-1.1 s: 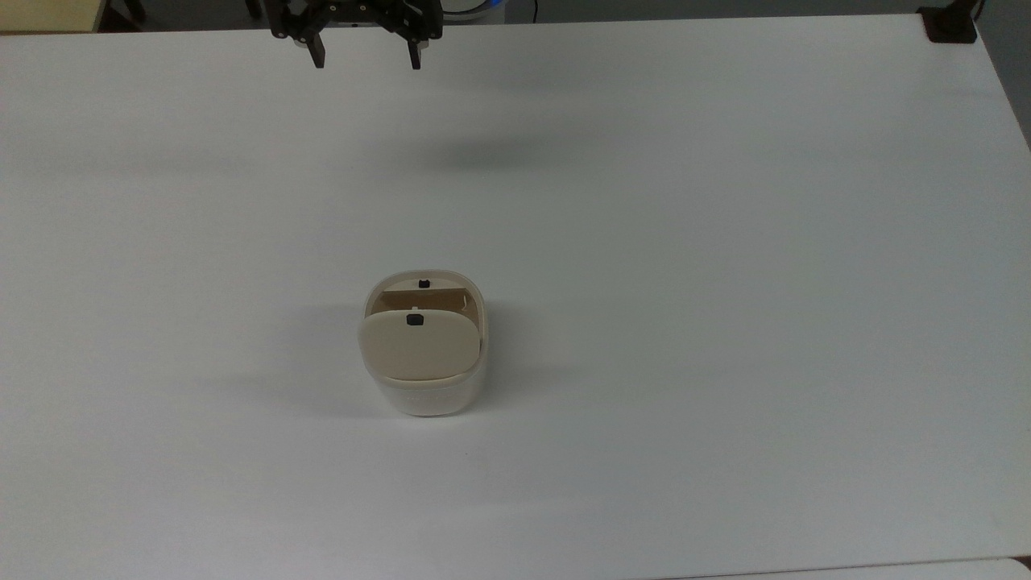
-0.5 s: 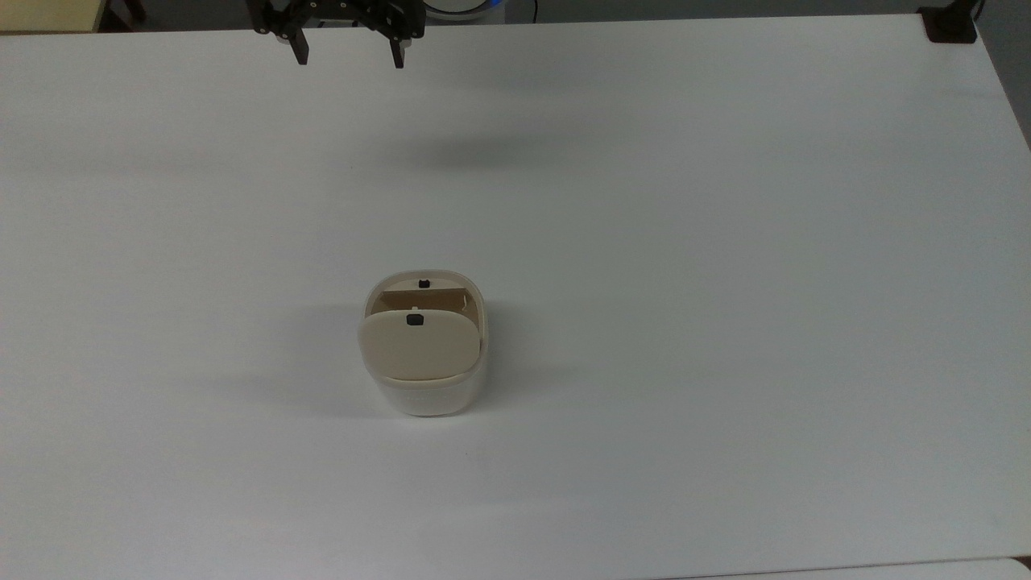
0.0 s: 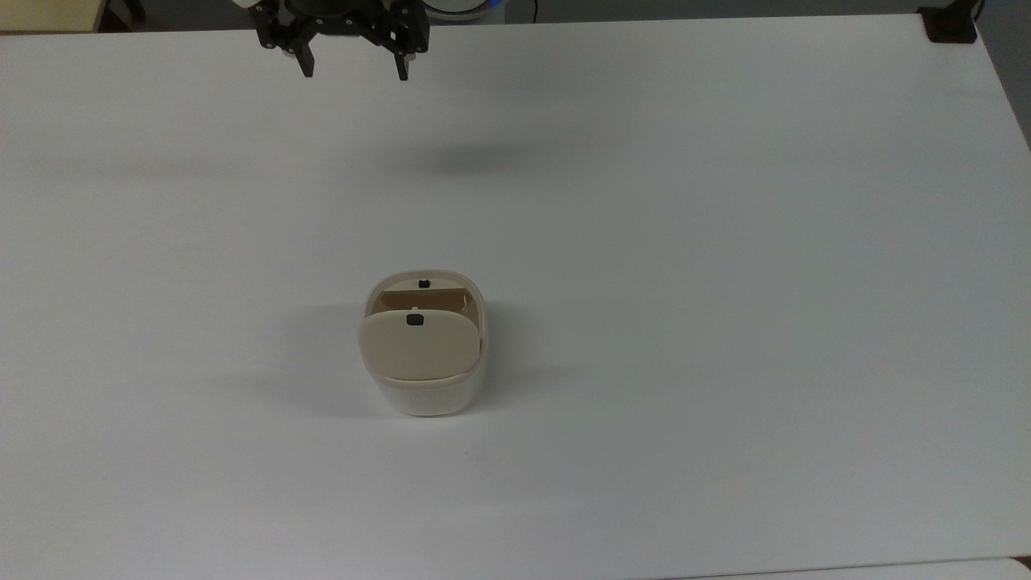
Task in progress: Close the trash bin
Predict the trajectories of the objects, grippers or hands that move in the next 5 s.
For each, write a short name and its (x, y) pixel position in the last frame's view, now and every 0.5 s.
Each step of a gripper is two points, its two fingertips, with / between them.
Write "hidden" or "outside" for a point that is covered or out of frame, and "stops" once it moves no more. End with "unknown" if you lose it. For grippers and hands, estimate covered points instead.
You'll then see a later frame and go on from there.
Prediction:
gripper: (316, 74)/(402, 76) (318, 79)/(403, 82) (328, 104)/(403, 107) (425, 230)/(439, 229) (459, 291)/(469, 290) (456, 323)/(457, 323) (416, 344)/(417, 344) (402, 338)/(403, 338) (429, 307)/(429, 307) (438, 303)/(439, 303) (438, 299)/(439, 299)

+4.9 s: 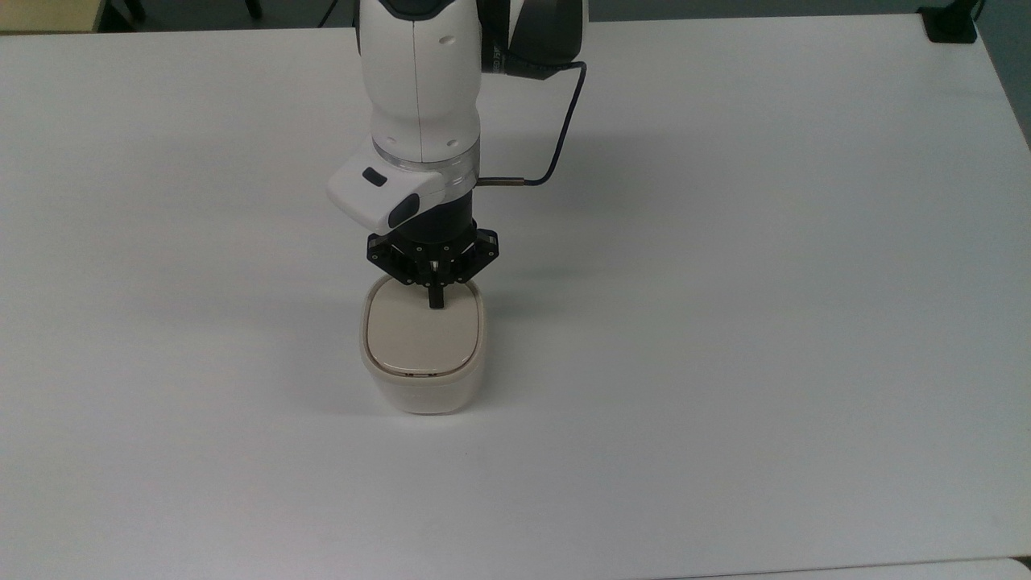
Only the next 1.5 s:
gripper: (438, 302)/(439, 302) (414, 218)/(441, 217) (352, 79)/(437, 76) (331, 28)/(418, 25)

